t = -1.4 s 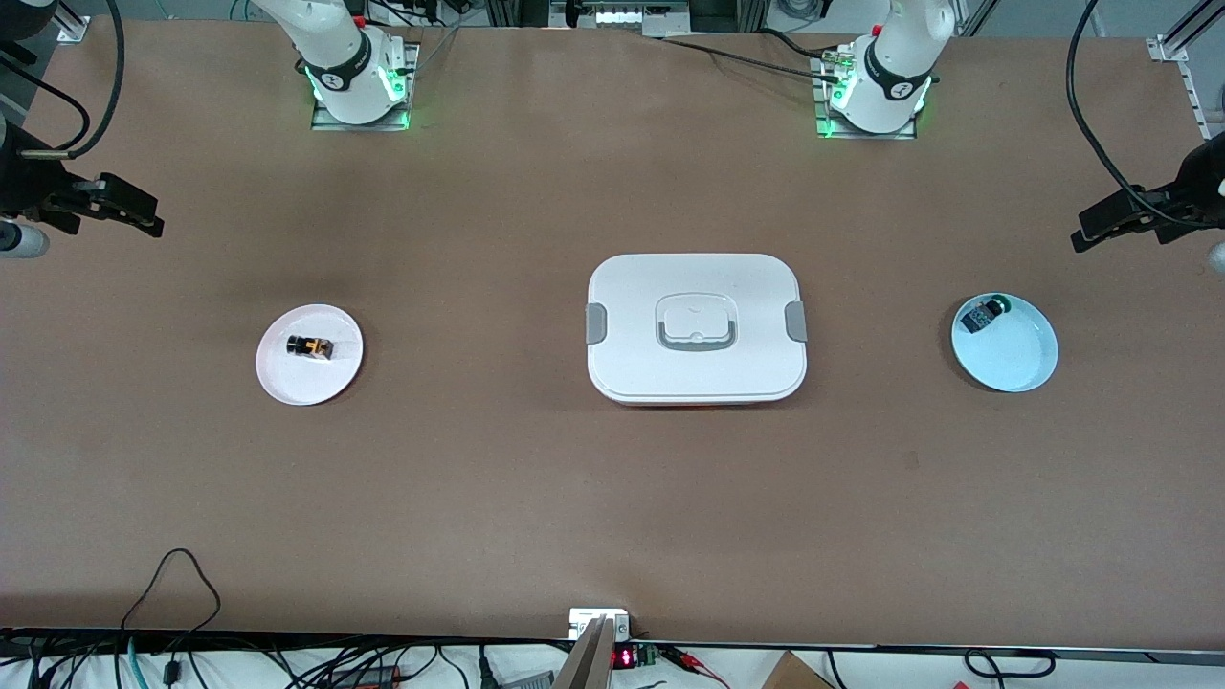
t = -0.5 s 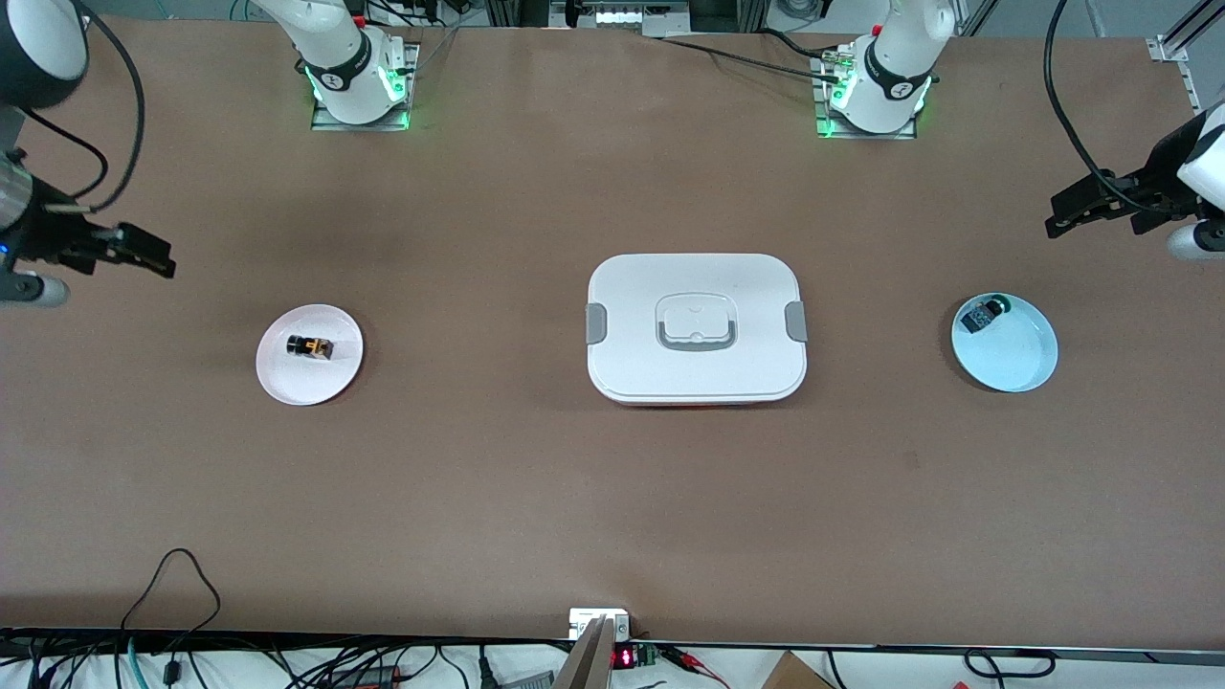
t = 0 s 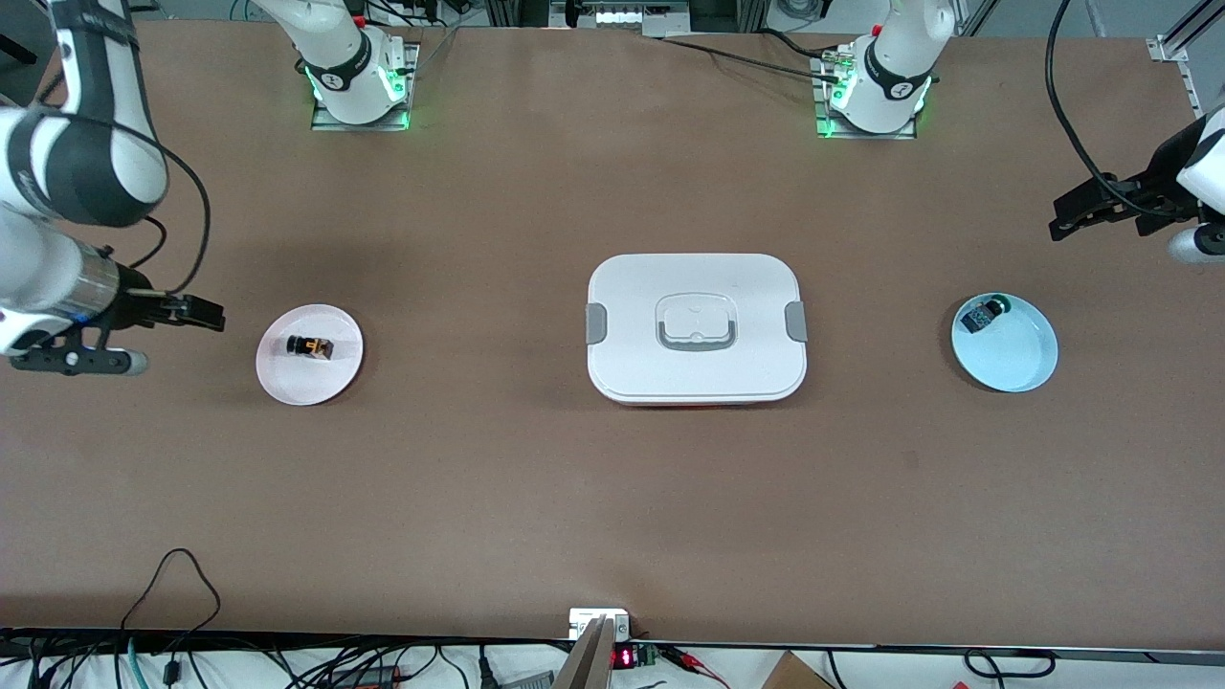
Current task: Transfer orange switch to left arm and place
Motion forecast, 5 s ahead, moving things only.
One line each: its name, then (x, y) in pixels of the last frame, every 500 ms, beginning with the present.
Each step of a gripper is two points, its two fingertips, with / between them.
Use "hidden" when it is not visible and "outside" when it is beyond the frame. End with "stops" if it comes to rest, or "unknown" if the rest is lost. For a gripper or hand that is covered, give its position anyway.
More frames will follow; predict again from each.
robot's right gripper: (156, 321)/(219, 325) (222, 328)/(278, 330) (266, 342)/(319, 340) (271, 345)/(323, 343) (275, 344)/(327, 342) (273, 344)/(325, 343) (278, 343)/(329, 342) (280, 343)/(331, 343) (281, 344)/(332, 343) (290, 344)/(329, 344) (295, 346)/(334, 345)

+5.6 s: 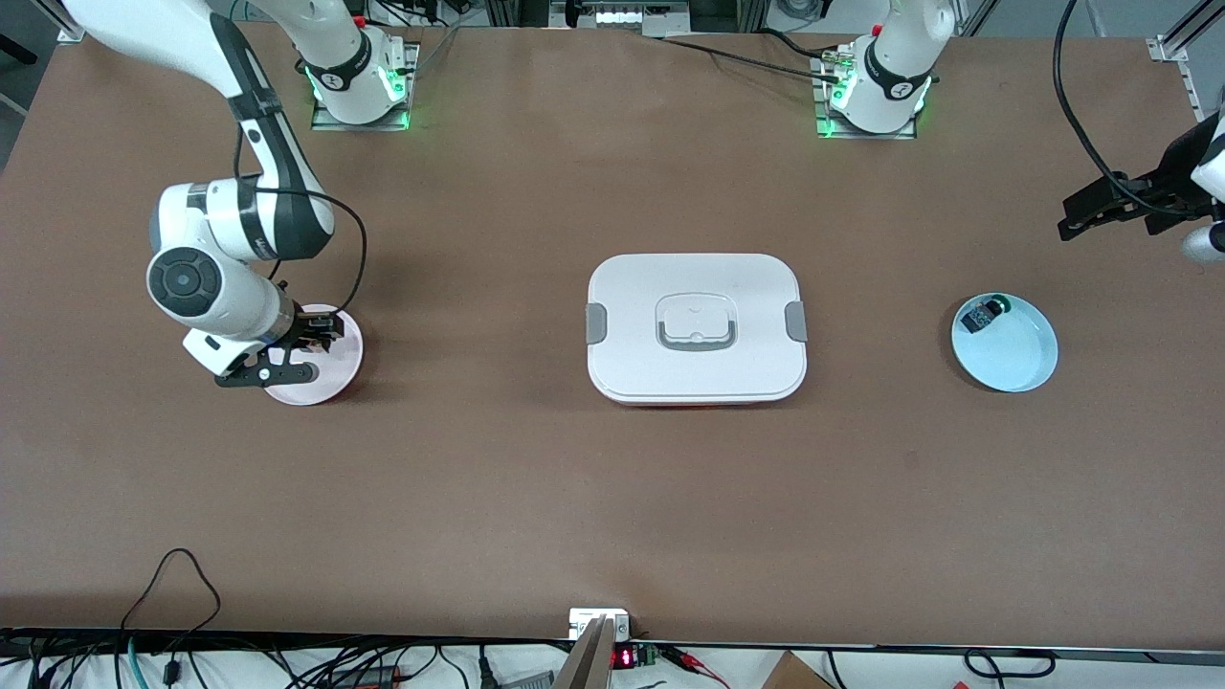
orange and black switch: (310, 331) (301, 300) (315, 274) (331, 274) (384, 277) (436, 280) (488, 279) (539, 252) (613, 243) (666, 243) (687, 244)
robot's left gripper: (1064, 233)/(1144, 228) (1065, 233)/(1146, 228) (1071, 232)/(1153, 227) (1076, 232)/(1158, 226) (1077, 237)/(1159, 231) (1078, 239)/(1160, 233) (1031, 212)/(1065, 214) (971, 230)/(970, 235) (854, 248)/(849, 255) (759, 254)/(762, 259) (718, 250)/(724, 250)
robot's right gripper: (286, 338)/(329, 336) (274, 305)/(322, 303) (283, 289)/(336, 279) (301, 292)/(350, 266) (353, 302)/(389, 260) (430, 311)/(450, 259) (494, 313)/(499, 258) (545, 290)/(545, 231) (626, 274)/(624, 214) (686, 269)/(686, 209) (703, 273)/(704, 212)

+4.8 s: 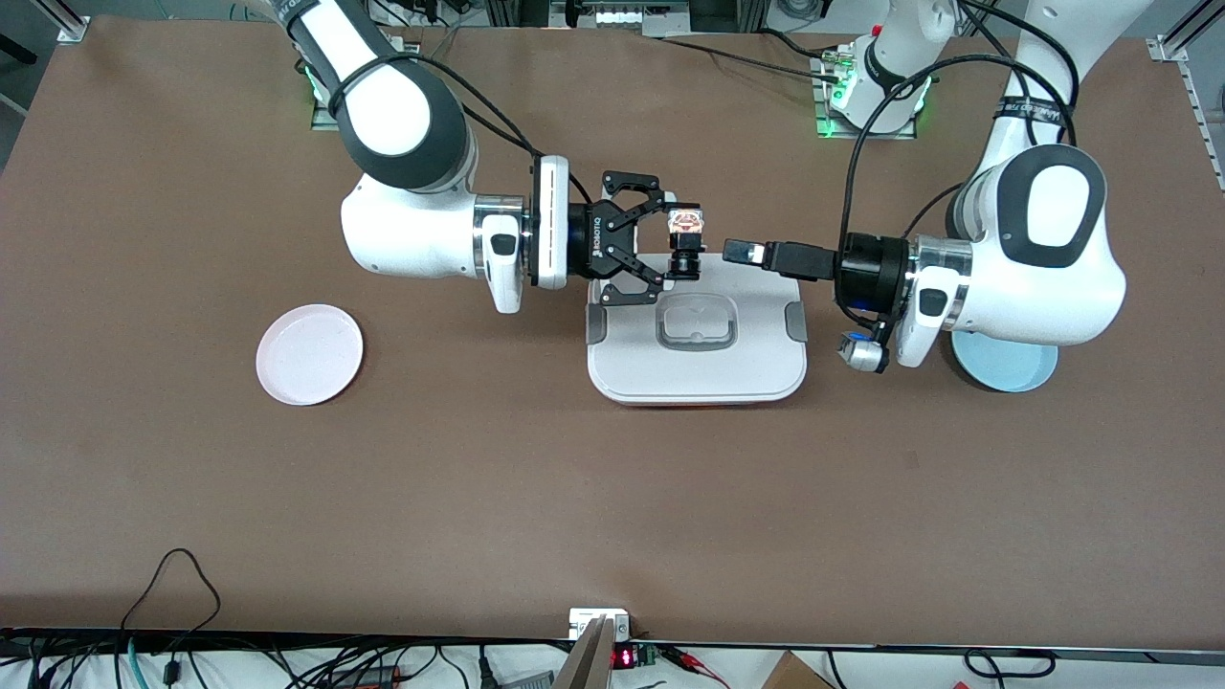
orange and black switch: (685, 243) (689, 245) (689, 246) (690, 247) (717, 254) (773, 270) (799, 278) (882, 299) (966, 321) (1011, 338) (1013, 348)
robot's left gripper: (723, 250)/(729, 253) (707, 248)/(714, 246) (685, 244)/(692, 243) (686, 245)/(690, 245) (695, 246)/(698, 245) (776, 273)/(778, 271) (797, 280)/(804, 278) (888, 290)/(907, 289) (978, 314)/(1000, 311) (1010, 350)/(1031, 350) (1016, 366)/(1036, 368)
robot's right gripper: (699, 273)/(700, 212) (703, 274)/(704, 213) (703, 274)/(704, 214) (703, 275)/(704, 215) (710, 275)/(712, 215) (700, 289)/(703, 211) (688, 297)/(692, 219) (576, 342)/(584, 270) (457, 320)/(471, 258) (387, 294)/(428, 269) (264, 270)/(329, 266)

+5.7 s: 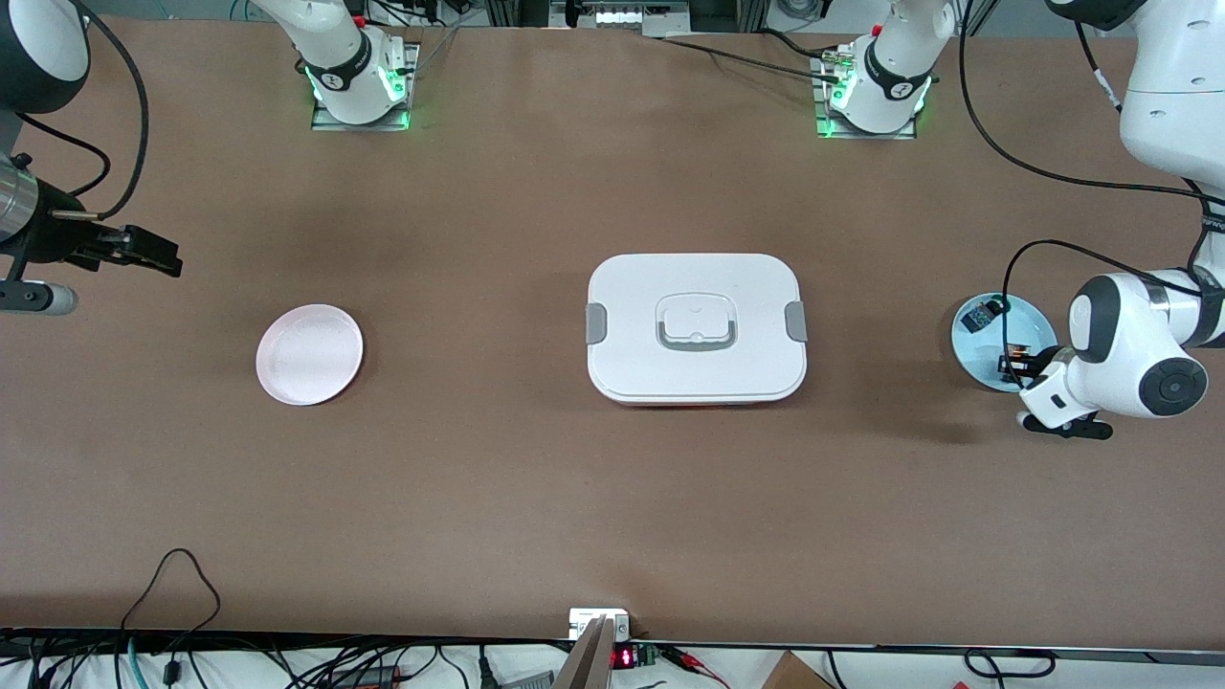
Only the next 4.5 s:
robot's left gripper: (1007, 363)/(1026, 365) (1016, 368)/(1071, 374) (1067, 344)/(1145, 355) (1066, 291)/(1149, 300) (1040, 256)/(1120, 256) (1045, 255)/(1125, 254) (1059, 260)/(1138, 257) (1061, 265)/(1140, 261) (1071, 267)/(1151, 263) unknown
robot's right gripper: (101, 263)/(175, 269) (92, 267)/(168, 270) (88, 259)/(163, 262) (82, 257)/(158, 259) (79, 248)/(157, 250) stops

